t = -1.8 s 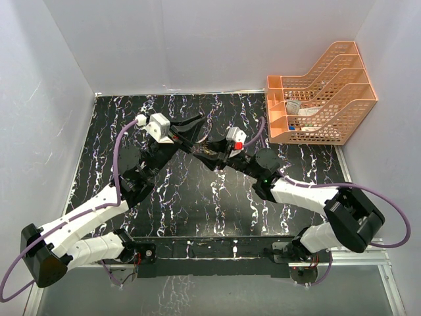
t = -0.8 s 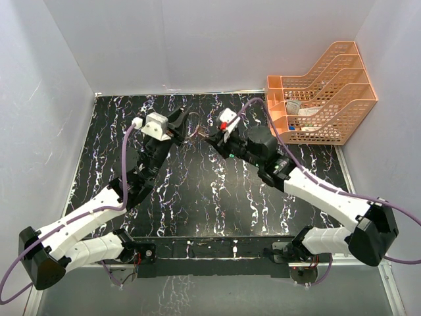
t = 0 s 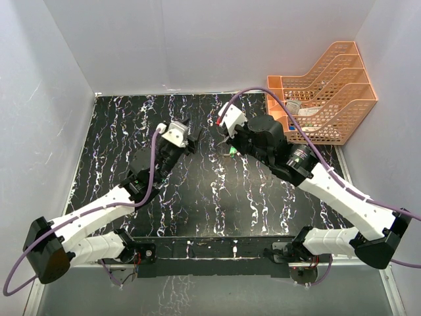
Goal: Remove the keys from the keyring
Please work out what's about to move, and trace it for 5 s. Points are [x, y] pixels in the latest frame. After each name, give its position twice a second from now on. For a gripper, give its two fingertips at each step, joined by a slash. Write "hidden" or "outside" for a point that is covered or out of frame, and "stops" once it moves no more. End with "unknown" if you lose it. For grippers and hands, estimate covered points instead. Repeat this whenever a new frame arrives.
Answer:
metal keyring with keys: [224, 147] [215, 160] [220, 152] [222, 154] [220, 161] [220, 159] [221, 153] stops
robot's left gripper: [190, 118]/[202, 125] [204, 124]/[217, 136] [205, 128]/[218, 143] [212, 131]/[224, 147] [215, 126]/[226, 141] [217, 128]/[225, 141] [219, 133]/[224, 144] [219, 132]/[223, 142] [223, 134]/[225, 141] stops

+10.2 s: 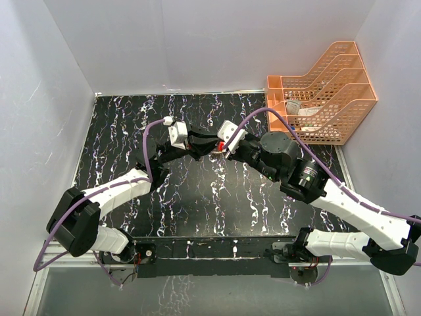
metal keyring with keys: [216, 153] [215, 154] [212, 151] [210, 147] [210, 146] [208, 146] [207, 147] [213, 143] [221, 138] [225, 140] [226, 141]
robot's left gripper: [226, 136]/[226, 138] [223, 132]/[224, 134] [219, 128]/[220, 130] [218, 126]/[219, 128] [216, 126]/[218, 127] [216, 127]/[217, 129] [215, 128]/[216, 130] [216, 125]/[217, 127] [221, 126]/[222, 128] [224, 128]/[225, 130] [223, 130]/[224, 132]

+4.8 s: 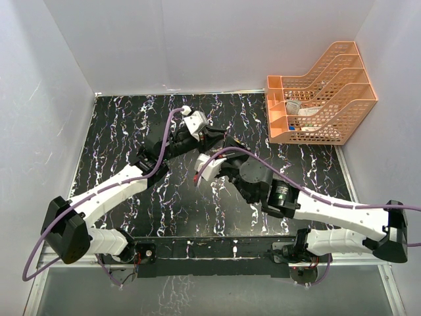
metal keyring with keys: [227, 140] [223, 142] [200, 109] [192, 110] [190, 114] [187, 113] [188, 114] [188, 114] [187, 114] [187, 115] [193, 122]
key with yellow tag: [237, 141] [231, 145] [200, 110] [191, 111] [187, 115] [185, 116] [184, 115] [182, 114] [183, 113] [186, 113] [198, 116]
robot's left gripper: [225, 130]/[226, 131] [221, 133]/[222, 134] [201, 93]/[203, 94] [191, 96]/[193, 97] [186, 98]/[188, 99] [185, 99]/[187, 100] [184, 99]/[186, 100] [184, 100]/[186, 101] [183, 99]/[185, 101] [184, 100]/[186, 102] [193, 105]/[194, 107]
robot's right gripper: [224, 140]/[224, 138] [218, 144]/[219, 142] [198, 158]/[204, 146] [219, 123]/[235, 112] [199, 119]/[218, 107] [188, 121]/[208, 106] [179, 122]/[193, 108] [178, 117]/[185, 110] [181, 113]/[183, 111] [182, 113]/[184, 111] [196, 114]/[198, 112]

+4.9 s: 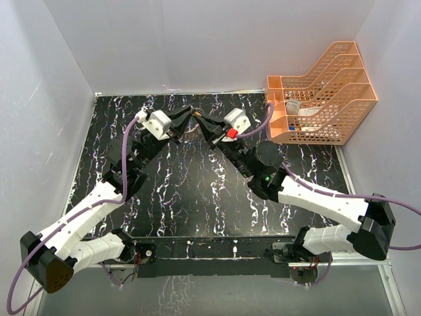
metal keyring with keys: [193, 122] [193, 120] [184, 115] [182, 129] [182, 148] [188, 161] [188, 154] stops
key with yellow tag: [197, 115] [202, 118] [214, 118] hidden hidden hidden hidden hidden [206, 136] stops
robot's left gripper: [192, 105]/[193, 106] [190, 104]/[192, 105] [178, 96]/[180, 98] [181, 120]/[182, 120] [181, 137]/[182, 137] [188, 145]/[189, 145] [183, 139]/[184, 139] [177, 142]/[181, 142] [161, 137]/[181, 137] [140, 127]/[162, 124] [122, 131]/[146, 125]
robot's right gripper: [196, 113]/[198, 111] [200, 116]/[202, 115] [208, 118]/[210, 117] [236, 114]/[237, 113] [223, 134]/[224, 134] [215, 136]/[216, 136] [209, 131]/[210, 130] [204, 134]/[211, 131] [207, 131]/[214, 128] [224, 117]/[236, 112] [253, 118]/[272, 116]

